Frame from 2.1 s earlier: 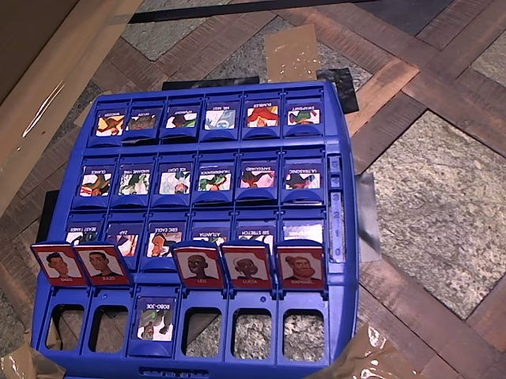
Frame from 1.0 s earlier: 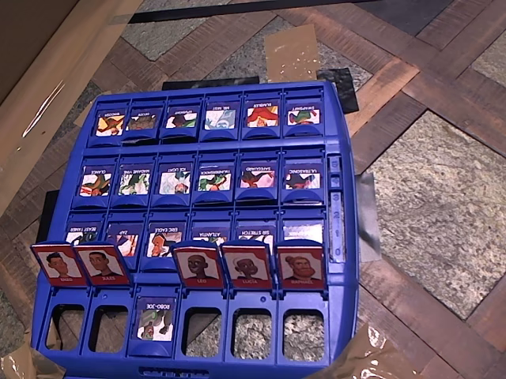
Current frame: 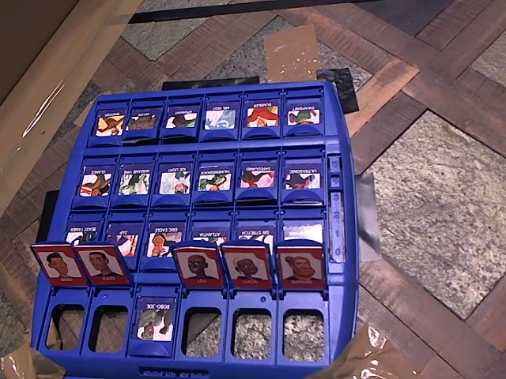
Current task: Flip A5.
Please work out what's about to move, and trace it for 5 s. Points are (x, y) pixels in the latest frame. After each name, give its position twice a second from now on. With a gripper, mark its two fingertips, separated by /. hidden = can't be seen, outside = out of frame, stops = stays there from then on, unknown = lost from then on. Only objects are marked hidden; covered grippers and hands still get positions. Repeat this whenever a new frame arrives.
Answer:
Raphaël character flip tile: (301, 268) (301, 268) (301, 268) (301, 268) (301, 268) (301, 268) (301, 268) (301, 268) (300, 276) (304, 328) (304, 328)
red robot gripper: outside outside outside outside outside (291, 170)/(275, 170) (294, 197)/(279, 196) (299, 231)/(285, 229) (302, 258)/(290, 256) (302, 287)/(289, 286) (306, 205)/(290, 203)

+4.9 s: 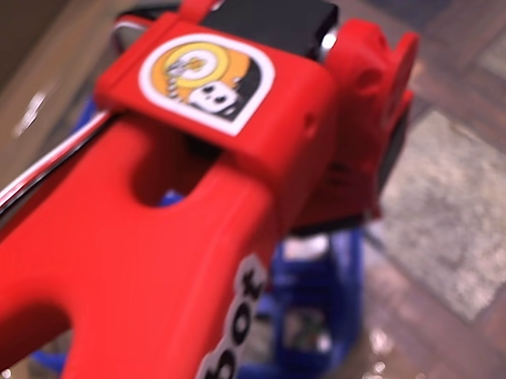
red robot gripper: (310, 223)/(294, 221) (293, 134)/(273, 130) outside outside outside outside outside outside outside outside outside

